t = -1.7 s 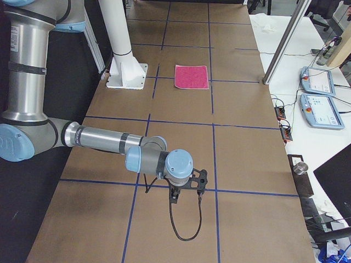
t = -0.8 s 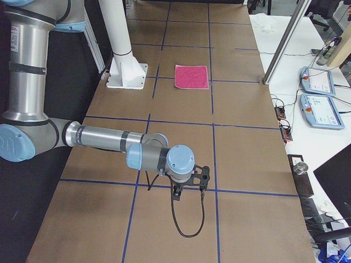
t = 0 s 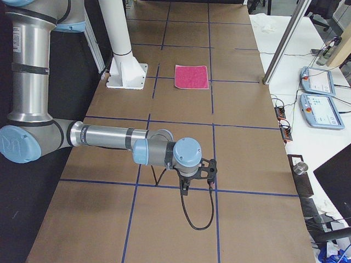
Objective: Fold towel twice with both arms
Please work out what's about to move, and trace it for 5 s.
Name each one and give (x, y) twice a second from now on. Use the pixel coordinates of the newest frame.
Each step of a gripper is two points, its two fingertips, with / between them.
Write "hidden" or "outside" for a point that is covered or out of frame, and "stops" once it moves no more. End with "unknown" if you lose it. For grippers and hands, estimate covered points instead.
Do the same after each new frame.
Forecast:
robot's left gripper: outside/(196, 2) (197, 17)/(198, 21) (184, 43)/(187, 49) (174, 56)/(177, 63) (174, 62)/(176, 67) (175, 65)/(177, 68) (176, 66)/(176, 68) (177, 66)/(177, 67) stops
robot's right gripper: (190, 167)/(187, 187) (205, 144)/(206, 163) (209, 103)/(209, 118) (201, 92)/(199, 104) (196, 86)/(194, 98) (194, 84)/(193, 96) (194, 84)/(192, 96) (192, 84)/(190, 96) (185, 81)/(182, 92) (177, 79)/(173, 88) (174, 84)/(171, 90)

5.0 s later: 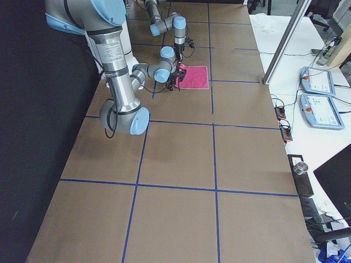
pink and grey towel: (191, 77) (191, 77) (191, 77) (192, 77) (194, 76) (196, 76) (197, 76) (199, 76) (201, 77) (203, 78) (204, 78)
robot's left gripper: (179, 65)/(179, 65) (179, 65)/(179, 65) (179, 65)/(179, 65) (179, 65)/(179, 65) (179, 65)/(179, 65) (185, 62)/(185, 62) (191, 60)/(191, 60) (195, 61)/(195, 61) (203, 63)/(203, 63) (212, 58)/(215, 62) (206, 57)/(211, 62)
robot's right gripper: (174, 84)/(171, 90) (174, 85)/(172, 90) (175, 85)/(173, 89) (176, 86)/(174, 90) (176, 86)/(175, 86) (182, 82)/(182, 82) (191, 79)/(191, 79) (198, 77)/(198, 77) (209, 80)/(209, 81) (221, 80)/(217, 87) (226, 78)/(221, 88)

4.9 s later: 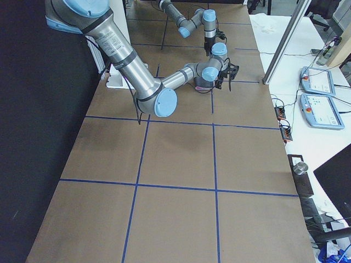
pink and grey towel: (204, 78) (204, 78) (204, 78) (204, 78) (203, 78) hidden hidden hidden (207, 86) stops
robot's left gripper: (208, 57)/(214, 62) (199, 61)/(205, 65) (195, 65)/(199, 69) (196, 67)/(197, 68) (196, 65)/(196, 65) (202, 75)/(202, 75) (207, 86)/(207, 86) (207, 85)/(210, 88) (205, 69)/(212, 74) (199, 43)/(203, 47) (199, 18)/(201, 23)
robot's right gripper: (225, 78)/(220, 88) (228, 78)/(223, 88) (228, 78)/(224, 88) (228, 78)/(225, 89) (227, 82)/(224, 92) (220, 94)/(218, 105) (214, 108)/(213, 120) (215, 110)/(214, 122) (215, 119)/(216, 132) (209, 140)/(212, 156) (198, 158)/(201, 177)

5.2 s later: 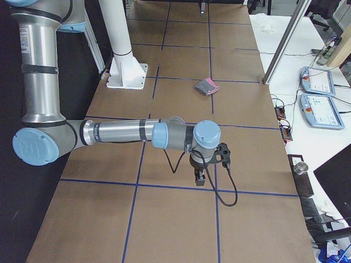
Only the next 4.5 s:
robot's left gripper: (200, 8)/(201, 13) outside outside outside outside stops
robot's right gripper: (194, 161)/(196, 182) (188, 165)/(189, 185) (183, 171)/(183, 192) (181, 176)/(181, 197) (182, 175)/(182, 197) (187, 169)/(187, 190) (189, 169)/(187, 190) (189, 173)/(187, 194) (189, 178)/(187, 199) (189, 178)/(187, 199)

